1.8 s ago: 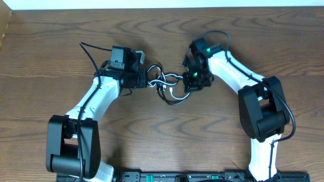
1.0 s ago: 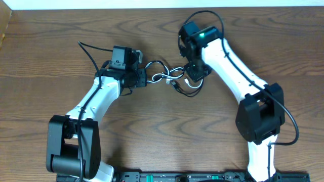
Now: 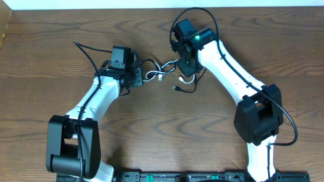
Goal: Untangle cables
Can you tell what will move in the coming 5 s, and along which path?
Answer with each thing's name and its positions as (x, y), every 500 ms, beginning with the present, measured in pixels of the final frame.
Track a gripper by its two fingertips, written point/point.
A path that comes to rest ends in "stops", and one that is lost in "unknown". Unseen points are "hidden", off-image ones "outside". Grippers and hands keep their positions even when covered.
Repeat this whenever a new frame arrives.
white cable: (167, 71) (163, 71) (160, 72) (159, 73) (159, 74) (159, 76) (155, 79) (152, 81) (149, 84) (151, 84) (160, 82)
black cable: (177, 76) (175, 76) (172, 77) (171, 78) (170, 78) (170, 80) (168, 85) (170, 90) (168, 92) (168, 92) (171, 90)
robot's left gripper: (137, 78)/(138, 78) (136, 78)/(137, 78) (136, 78)/(136, 78) (134, 78)/(138, 78) (133, 76)/(141, 76) (141, 77)/(142, 77) (135, 70)/(136, 70) (119, 76)/(120, 75) (108, 81)/(110, 79) (106, 83)/(109, 82) (110, 83)/(113, 81)
robot's right gripper: (189, 69)/(189, 69) (181, 71)/(181, 71) (176, 75)/(176, 75) (173, 77)/(173, 77) (171, 78)/(171, 78) (171, 79)/(171, 79) (172, 83)/(172, 83) (172, 87)/(172, 87) (171, 87)/(171, 87) (173, 85)/(173, 85) (173, 80)/(173, 80)

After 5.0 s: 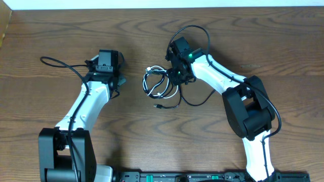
white cable: (160, 82) (160, 82) (160, 82) (160, 82) (157, 82) (154, 81) (151, 81) (148, 82) (145, 83) (142, 84) (138, 84)
black cable: (171, 90) (171, 90) (171, 90) (170, 89) (167, 87) (164, 84) (160, 83) (157, 84) (154, 85) (150, 85) (146, 84)
robot's left gripper: (110, 83)/(113, 81) (129, 80)/(136, 77) (140, 84)/(148, 81) (145, 83)/(146, 83) (138, 73)/(139, 73) (138, 73)/(139, 73) (137, 73)/(138, 73) (134, 73)/(135, 72) (125, 76)/(126, 76) stops
robot's right gripper: (173, 80)/(173, 80) (174, 80)/(175, 79) (174, 80)/(175, 79) (174, 80)/(175, 79) (178, 72)/(182, 71) (166, 76)/(175, 75) (148, 90)/(163, 91) (145, 88)/(159, 91) (157, 83)/(166, 89) (143, 87)/(154, 97) (142, 84)/(152, 94)

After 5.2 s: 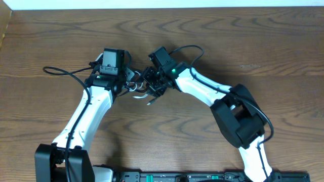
white cable: (137, 84) (137, 83) (137, 81) (137, 80) (140, 80) (143, 79) (147, 80) (154, 80) (154, 78) (152, 76) (151, 75)
black cable: (144, 84) (146, 84) (147, 84) (149, 84) (153, 84) (157, 84) (160, 87) (162, 82) (161, 80) stops
robot's left gripper: (124, 76)/(125, 76) (124, 77)/(125, 76) (113, 86)/(126, 75) (113, 92)/(123, 81) (131, 90)/(133, 88) (134, 79)/(135, 79) (137, 75)/(137, 75) (141, 76)/(141, 75) (141, 75)/(142, 75) (132, 74)/(132, 74) (134, 75)/(135, 75)
robot's right gripper: (136, 82)/(146, 91) (140, 94)/(140, 94) (144, 89)/(144, 89) (144, 82)/(144, 82) (145, 81)/(145, 81) (151, 86)/(151, 86) (166, 91)/(166, 91) (186, 85)/(186, 85) (191, 80)/(191, 80) (210, 81)/(217, 82) (175, 70)/(183, 70)

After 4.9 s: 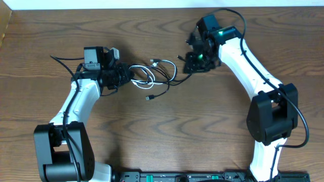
robot's left gripper: (133, 74)/(134, 74) (138, 77)/(138, 76) (138, 77)/(138, 76) (138, 78)/(142, 75) (137, 78)/(142, 75) (140, 78)/(142, 77) (138, 78)/(141, 77) (138, 78)/(141, 76) (141, 78)/(142, 77) (146, 79)/(147, 78) (139, 81)/(139, 80)
robot's right gripper: (184, 71)/(190, 71) (152, 76)/(162, 73) (149, 78)/(159, 76) (151, 76)/(151, 76) (150, 73)/(150, 73) (148, 74)/(148, 74) (145, 74)/(145, 74) (142, 75)/(142, 75) (150, 76)/(150, 76) (160, 77)/(160, 77) (159, 77)/(159, 77)

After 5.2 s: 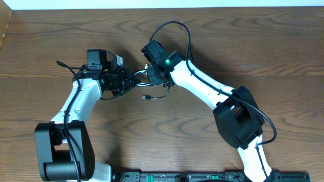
white cable: (148, 78) (146, 71) (144, 66) (145, 66) (146, 67) (145, 68) (143, 70) (143, 71) (144, 70) (145, 63) (144, 63)
black cable: (159, 79) (157, 72) (156, 67) (157, 66) (157, 66) (154, 68) (150, 70) (148, 72) (149, 73) (150, 65) (151, 64)
robot's left gripper: (138, 82)/(139, 81) (137, 80)/(138, 79) (140, 73)/(140, 72) (142, 73)/(142, 73) (136, 75)/(136, 75) (116, 80)/(117, 80) (129, 73)/(130, 73) (139, 72)/(139, 72) (140, 72)/(141, 72) (133, 74)/(139, 72) (136, 74)/(142, 72)
robot's right gripper: (159, 77)/(159, 77) (158, 75)/(158, 75) (158, 59)/(158, 59) (164, 58)/(164, 58) (171, 55)/(171, 55) (213, 44)/(216, 44) (171, 59)/(181, 56) (152, 68)/(163, 63) (150, 68)/(152, 67) (155, 61)/(155, 61) (167, 57)/(167, 57)

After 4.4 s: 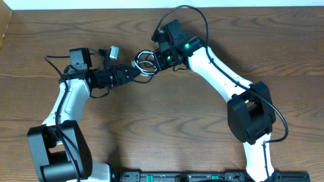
white cable: (146, 63) (144, 63) (143, 63) (144, 64) (145, 65) (148, 64) (152, 63) (159, 58) (163, 55) (153, 58) (159, 58)
black cable: (150, 66) (151, 64) (151, 63) (151, 64) (152, 65) (154, 65) (157, 64) (164, 57) (168, 53) (158, 58) (164, 55)
robot's left gripper: (135, 74)/(140, 72) (135, 74)/(141, 72) (141, 75)/(147, 73) (142, 73)/(146, 72) (143, 74)/(145, 73) (146, 74)/(146, 74) (147, 73)/(147, 73) (138, 73)/(139, 73) (140, 75)/(146, 73) (149, 76)/(155, 75) (144, 76)/(151, 74)
robot's right gripper: (155, 63)/(155, 63) (166, 59)/(166, 59) (159, 59)/(159, 59) (159, 62)/(159, 62) (160, 62)/(160, 62) (162, 61)/(162, 61) (169, 57)/(169, 57) (197, 44)/(197, 44) (179, 51)/(179, 51) (170, 56)/(170, 56) (180, 50)/(180, 50)

